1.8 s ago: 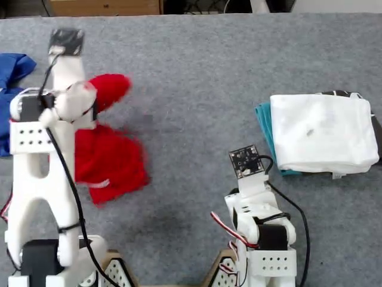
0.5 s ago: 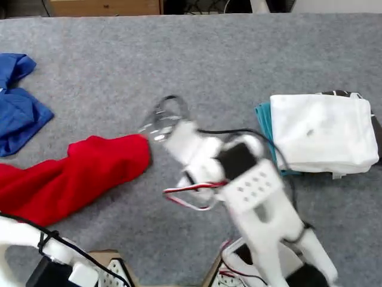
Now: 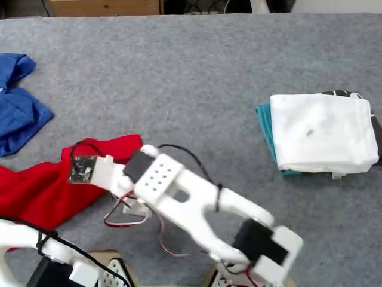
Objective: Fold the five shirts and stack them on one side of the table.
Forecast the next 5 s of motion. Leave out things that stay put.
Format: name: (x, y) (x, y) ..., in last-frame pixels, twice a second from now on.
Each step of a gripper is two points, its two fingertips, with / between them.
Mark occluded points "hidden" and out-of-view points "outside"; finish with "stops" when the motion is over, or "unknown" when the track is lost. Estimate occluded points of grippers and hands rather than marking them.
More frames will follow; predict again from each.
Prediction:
red shirt: (61, 182) (60, 184) (57, 185) (61, 184) (82, 180) (100, 179) (99, 190) (98, 197) (98, 196) (96, 191) (122, 168)
right gripper: (113, 194)/(127, 163) (101, 196)/(116, 164) (107, 159)/(114, 150) (116, 158)/(122, 153) (155, 147)/(161, 142) (189, 143)/(195, 139) (193, 164)/(199, 160) (194, 175)/(200, 172) (190, 172)/(196, 170) (186, 142)/(192, 139) (221, 85)/(227, 82)

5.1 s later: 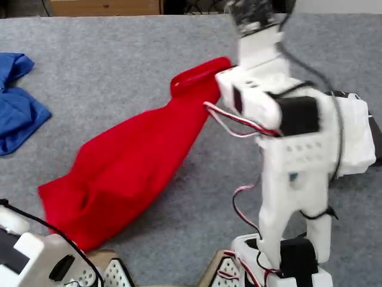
red shirt: (128, 163) (155, 163) (151, 167) (151, 167) (151, 167) (151, 167) (151, 167) (150, 139) (155, 107) (167, 141) (163, 173)
left gripper: outside (15, 188)/(40, 176) (69, 175)/(97, 175) (94, 169)/(122, 167) (79, 177)/(91, 177) (88, 168)/(113, 165) (85, 174)/(95, 174) (54, 127)/(59, 123) (11, 105)/(16, 101) (28, 164)/(33, 160) (61, 209)/(68, 203)
right gripper: (230, 72)/(236, 69) (249, 78)/(256, 76) (240, 118)/(247, 116) (239, 121)/(246, 118) (241, 120)/(247, 117) (242, 119)/(248, 116) (242, 119)/(248, 116) (261, 80)/(269, 77) (291, 46)/(299, 41) (284, 71)/(291, 67) (265, 119)/(272, 115)

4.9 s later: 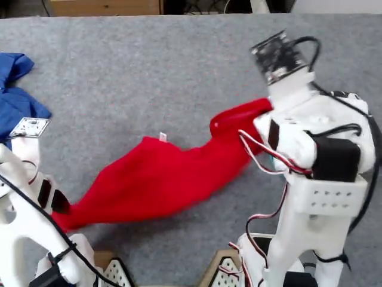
red shirt: (164, 172) (160, 177) (156, 182) (154, 184) (154, 184) (153, 185) (149, 179) (143, 158) (143, 148) (150, 152) (146, 152)
left gripper: (63, 214)/(69, 209) (50, 190)/(65, 180) (36, 166)/(60, 150) (65, 147)/(94, 134) (115, 139)/(149, 134) (143, 152)/(150, 151) (110, 131)/(116, 129) (86, 100)/(93, 99) (79, 90)/(86, 88) (66, 108)/(93, 98) (61, 107)/(88, 95)
right gripper: (266, 115)/(273, 111) (261, 135)/(267, 131) (256, 155)/(262, 150) (254, 163)/(260, 158) (254, 164)/(260, 159) (254, 164)/(260, 159) (254, 161)/(260, 156) (230, 144)/(236, 139) (240, 114)/(247, 110) (236, 109)/(243, 105) (233, 100)/(239, 97)

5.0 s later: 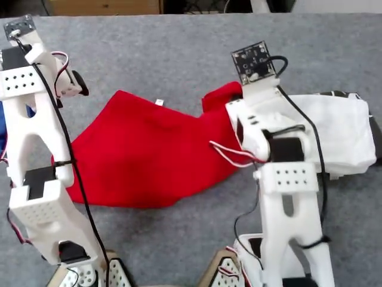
red shirt: (146, 152) (145, 152) (143, 153) (143, 153) (142, 153) (142, 153) (143, 153) (143, 153) (143, 153) (140, 155) (138, 155)
left gripper: (61, 107)/(88, 95) (68, 113)/(93, 102) (76, 108)/(98, 95) (88, 114)/(107, 105) (97, 119)/(113, 112) (98, 117)/(115, 109) (99, 109)/(118, 96) (100, 101)/(122, 84) (110, 108)/(129, 95) (112, 124)/(121, 121) (92, 118)/(104, 110)
right gripper: (233, 100)/(239, 97) (221, 97)/(228, 94) (210, 105)/(217, 102) (210, 105)/(217, 102) (211, 105)/(217, 102) (212, 105)/(219, 102) (215, 104)/(222, 102) (218, 104)/(225, 101) stops

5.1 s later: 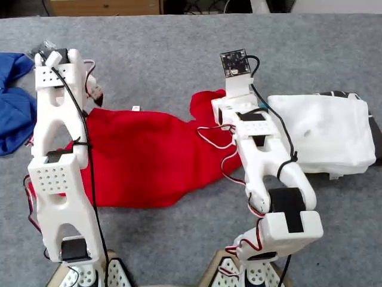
red shirt: (138, 155) (138, 155) (138, 156) (137, 156) (137, 156) (136, 151) (136, 146) stops
left gripper: (87, 116)/(101, 106) (99, 103)/(116, 86) (103, 121)/(113, 114) (101, 120)/(110, 115) (99, 120)/(106, 116) (96, 101)/(105, 93) (92, 93)/(104, 81) (89, 124)/(96, 121) (69, 148)/(76, 146) (64, 147)/(79, 141) (55, 123)/(72, 110)

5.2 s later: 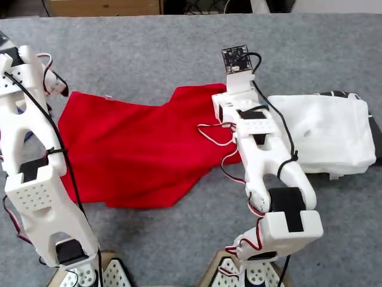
left gripper: (51, 111)/(67, 96) (66, 104)/(82, 85) (74, 101)/(86, 86) (73, 98)/(83, 83) (74, 97)/(82, 87) (75, 99)/(81, 93) (74, 101)/(79, 97) stops
right gripper: (221, 99)/(228, 97) (221, 99)/(228, 97) (221, 99)/(228, 97) (221, 99)/(228, 97) (221, 99)/(228, 97) (221, 100)/(231, 97) (221, 102)/(236, 98) (217, 114)/(233, 111) (211, 133)/(224, 130) (215, 142)/(229, 139) (214, 120)/(229, 118)

